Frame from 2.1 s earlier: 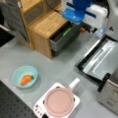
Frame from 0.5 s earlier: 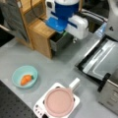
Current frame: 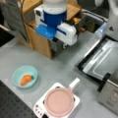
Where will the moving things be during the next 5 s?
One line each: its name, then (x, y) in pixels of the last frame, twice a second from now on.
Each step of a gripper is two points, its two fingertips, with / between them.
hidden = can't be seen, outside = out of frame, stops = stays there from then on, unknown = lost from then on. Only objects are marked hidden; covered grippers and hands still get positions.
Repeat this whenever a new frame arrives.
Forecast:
gripper: (50, 38)/(63, 45) (35, 49)/(47, 57) (26, 58)/(37, 67) (23, 63)/(34, 71) (21, 67)/(33, 75) (21, 71)/(32, 79) (21, 72)/(32, 81) (21, 73)/(32, 81) (20, 73)/(32, 81) (20, 74)/(31, 81) (20, 74)/(31, 81)

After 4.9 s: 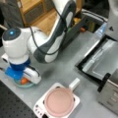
orange toy carrot: (27, 79) (27, 80) (27, 78) (26, 76) (26, 72) (27, 70) (33, 75) (38, 80) (47, 87) (55, 93) (55, 94)
gripper: (20, 74)/(31, 81) (21, 77)/(31, 83) (24, 81)/(29, 84) (23, 79)/(28, 82) (23, 70)/(27, 73) (23, 69)/(28, 72) (30, 76)/(35, 79) (35, 79)/(39, 83) (43, 86)/(49, 90) (51, 91)/(56, 95) (50, 92)/(56, 96)

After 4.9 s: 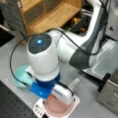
orange toy carrot: (54, 93) (56, 97) (57, 100) (58, 103) (59, 103) (60, 103) stops
gripper: (50, 92)/(56, 96) (51, 97)/(57, 101) (54, 100)/(60, 104) (53, 100)/(60, 105) (50, 97)/(63, 107) (48, 95)/(62, 105) (41, 80)/(55, 90) (29, 69)/(41, 78) (19, 60)/(31, 67) (17, 62)/(30, 68) (14, 62)/(27, 68)

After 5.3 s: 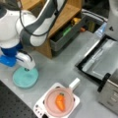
teal bowl: (26, 77) (26, 77) (26, 77) (26, 77) (26, 77) (27, 77) (28, 79) (29, 76) (31, 74) (35, 72) (48, 73)
gripper: (15, 64)/(27, 69) (15, 70)/(26, 75) (12, 69)/(23, 74) (15, 75)/(27, 80) (15, 75)/(26, 80) (18, 76)/(23, 78) (21, 76)/(21, 76) (21, 75)/(22, 75) (23, 71)/(23, 71) (27, 70)/(27, 70) (38, 71)/(38, 71)

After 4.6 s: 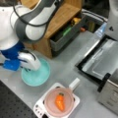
teal bowl: (36, 72) (51, 74) (67, 76) (67, 67) (80, 55) (93, 44) (102, 38) (112, 32) (111, 33) (108, 41) (107, 47)
gripper: (28, 70)/(28, 70) (42, 72)/(43, 72) (55, 74)/(55, 74) (57, 64)/(57, 65) (70, 51)/(70, 51) (84, 37)/(85, 37) (100, 29)/(101, 29) (103, 28)/(104, 28) (101, 30)/(101, 30) (96, 38)/(96, 38) (95, 44)/(96, 44)

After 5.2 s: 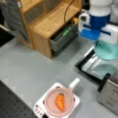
teal bowl: (108, 48) (108, 48) (107, 48) (107, 49) (107, 51) stops
gripper: (97, 44)/(97, 44) (99, 46)/(99, 46) (97, 45)/(97, 45) (96, 45)/(97, 45) (93, 44)/(100, 46) (90, 42)/(103, 47) (91, 38)/(104, 44) (88, 37)/(100, 45) (83, 40)/(95, 48) (78, 50)/(92, 58) (69, 63)/(84, 73)

